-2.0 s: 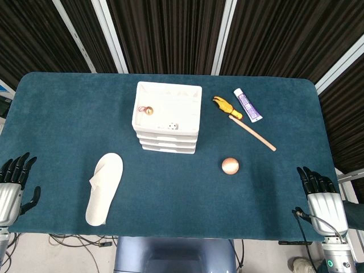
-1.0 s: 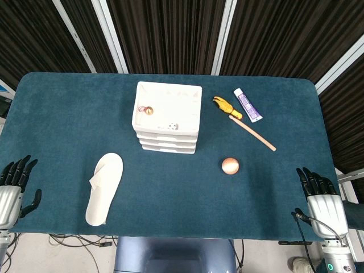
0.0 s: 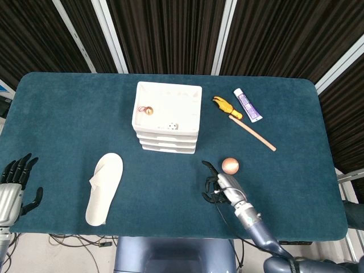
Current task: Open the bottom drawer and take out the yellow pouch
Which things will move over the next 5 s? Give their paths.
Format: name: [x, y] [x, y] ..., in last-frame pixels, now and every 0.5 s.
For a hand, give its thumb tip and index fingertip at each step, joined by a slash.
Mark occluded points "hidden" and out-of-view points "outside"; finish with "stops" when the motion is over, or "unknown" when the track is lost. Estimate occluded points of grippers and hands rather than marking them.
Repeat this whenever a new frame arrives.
right robot hand: [203, 194]/[202, 162] [179, 184]/[179, 155] [167, 177]/[167, 149] [163, 172]/[164, 145] [162, 170]/[163, 144] [160, 169]/[160, 143] [158, 169]/[158, 143] [157, 169]/[157, 143] [156, 169]/[156, 143] [155, 172]/[154, 146] [154, 177]/[153, 151]

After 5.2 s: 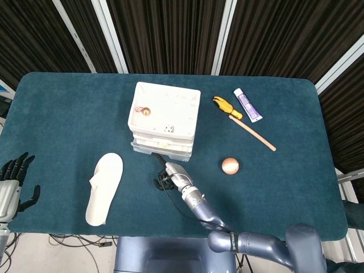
clear plastic drawer: [163, 143] [162, 147] [161, 148] [161, 148] [161, 148] [161, 148] [161, 149] [161, 151] [160, 155] [159, 158] [159, 159]
small yellow pouch: [164, 142] [163, 145] [163, 146] [163, 146] [163, 146] [163, 146] [163, 147] [162, 149] [162, 153] [161, 157] [161, 159]
right robot hand: [154, 180]/[152, 154] [154, 184]/[151, 158] [154, 191]/[150, 164] [155, 189]/[150, 162] [159, 182]/[152, 154] [162, 178]/[156, 153] [163, 179]/[156, 158] [162, 180]/[155, 161] [162, 183]/[155, 166] [162, 186]/[155, 169] [161, 187]/[154, 169]

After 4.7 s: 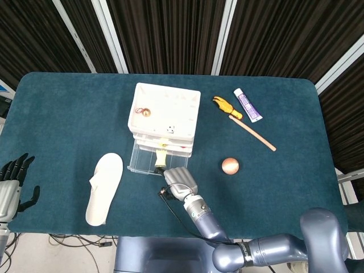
right robot hand: [163, 188]/[156, 171] [160, 187]/[152, 168] [161, 179]/[148, 155] [156, 171]/[142, 150] [154, 167]/[141, 151] [155, 165]/[144, 154] [155, 164]/[146, 156] [155, 164]/[146, 156] [156, 164]/[148, 156] [154, 163]/[146, 155] [159, 162]/[150, 152]

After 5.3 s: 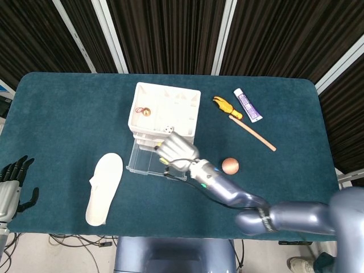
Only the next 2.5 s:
small yellow pouch: [167, 158] [201, 164] [207, 171] [208, 176] stops
right robot hand: [166, 162]/[156, 148] [200, 167]/[192, 154] [204, 172]/[195, 158] [217, 170]/[208, 150] [249, 162]/[244, 131] [286, 190]/[289, 149]

